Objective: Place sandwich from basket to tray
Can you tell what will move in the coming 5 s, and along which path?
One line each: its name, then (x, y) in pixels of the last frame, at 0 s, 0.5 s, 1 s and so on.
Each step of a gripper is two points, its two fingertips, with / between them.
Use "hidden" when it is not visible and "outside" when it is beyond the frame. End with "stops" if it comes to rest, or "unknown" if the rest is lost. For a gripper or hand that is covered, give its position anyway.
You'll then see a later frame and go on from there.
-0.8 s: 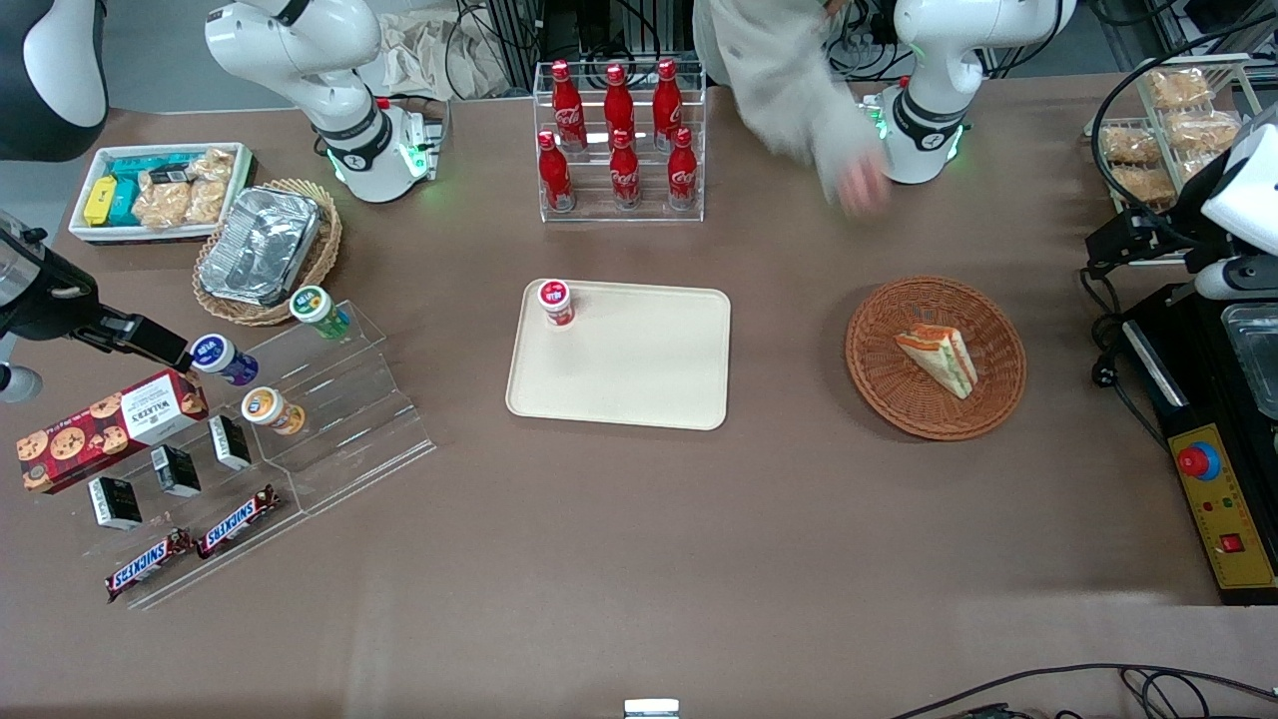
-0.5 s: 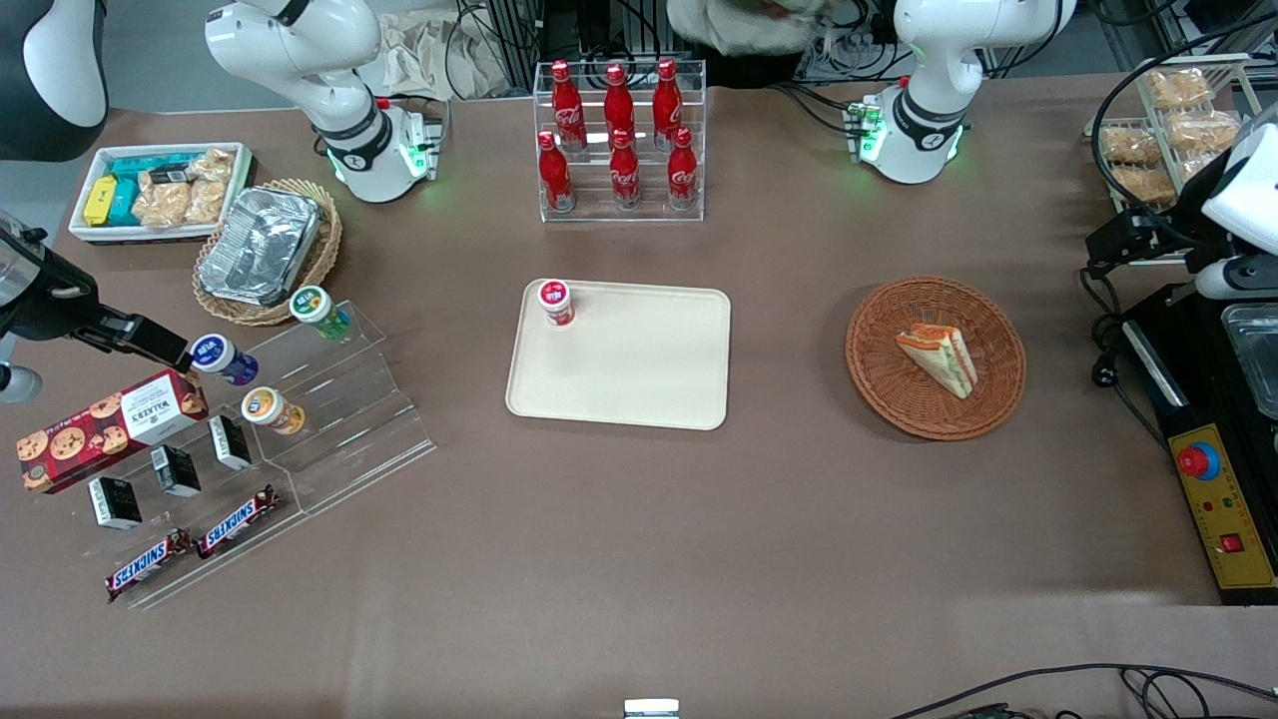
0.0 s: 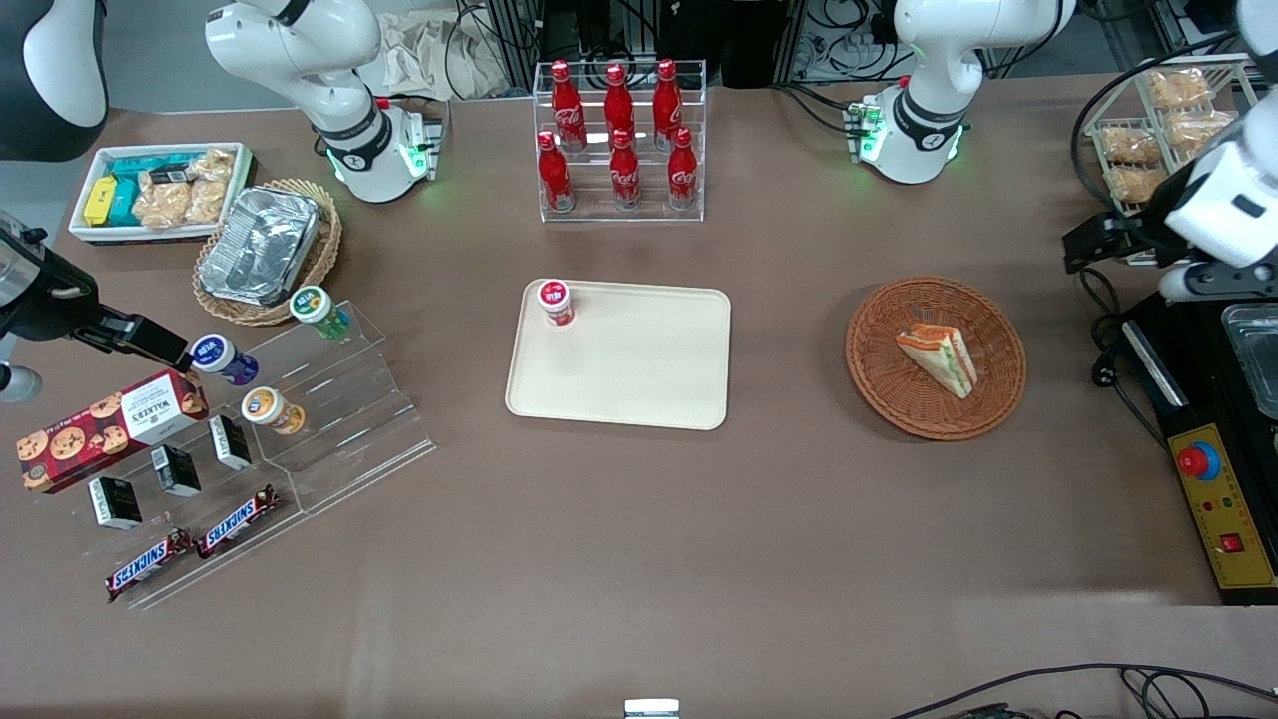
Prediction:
wrapped triangular sandwich: (940, 357) (940, 357) (940, 357) (940, 357) (940, 357) (940, 357) (945, 354) (965, 340) (1010, 309) (1034, 271) (1003, 258)
gripper: (1071, 266)/(1152, 261) (1004, 289)/(1061, 270) (972, 318)/(1013, 290) (951, 353)/(982, 319) (940, 365)/(968, 329) (932, 370)/(959, 335) (934, 361)/(949, 342) (965, 340)/(971, 334) (1023, 298)/(1029, 293) (1056, 247)/(1063, 243) (1011, 248)/(1018, 245)

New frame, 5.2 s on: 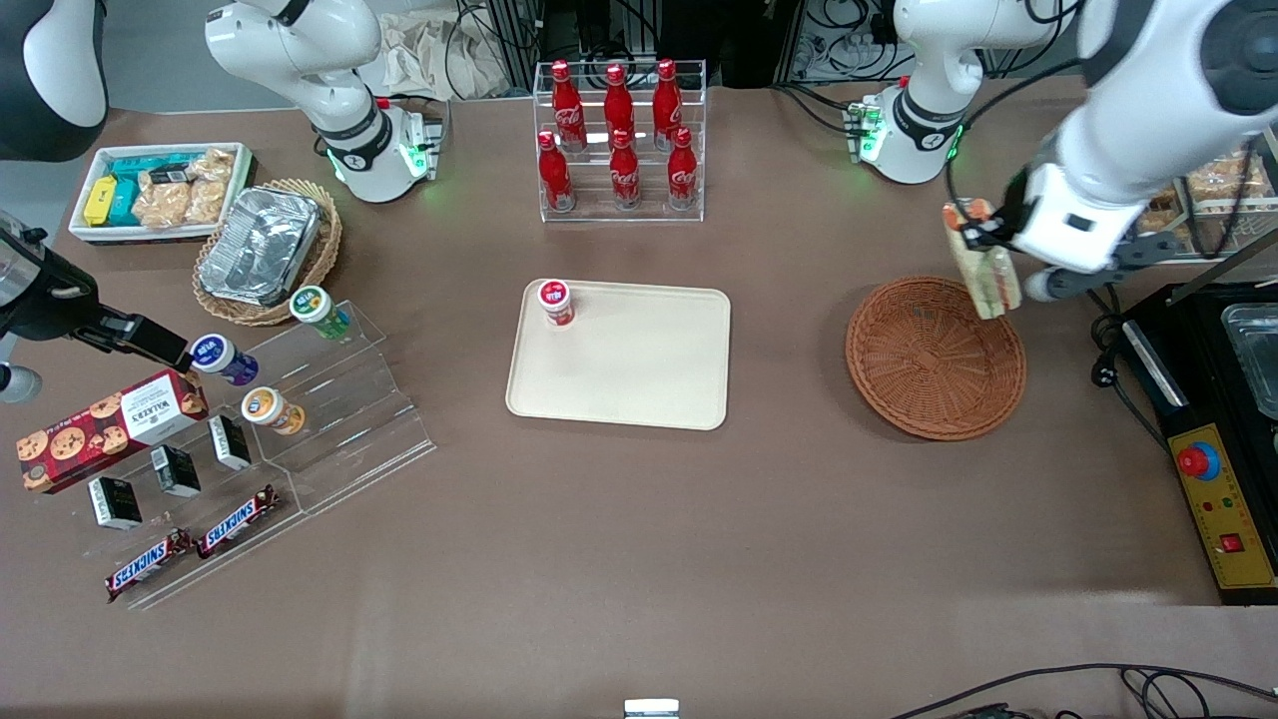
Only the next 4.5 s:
wrapped triangular sandwich: (980, 258) (878, 292) (803, 314) (711, 344) (699, 362) stops
gripper: (984, 246)/(991, 243) (869, 263)/(877, 262) (792, 282)/(800, 281) (703, 309)/(709, 309) (689, 334)/(695, 334) (681, 341)/(686, 341) (676, 343)/(712, 345) (746, 298)/(808, 301) (877, 283)/(949, 289) (994, 300)/(1059, 292)

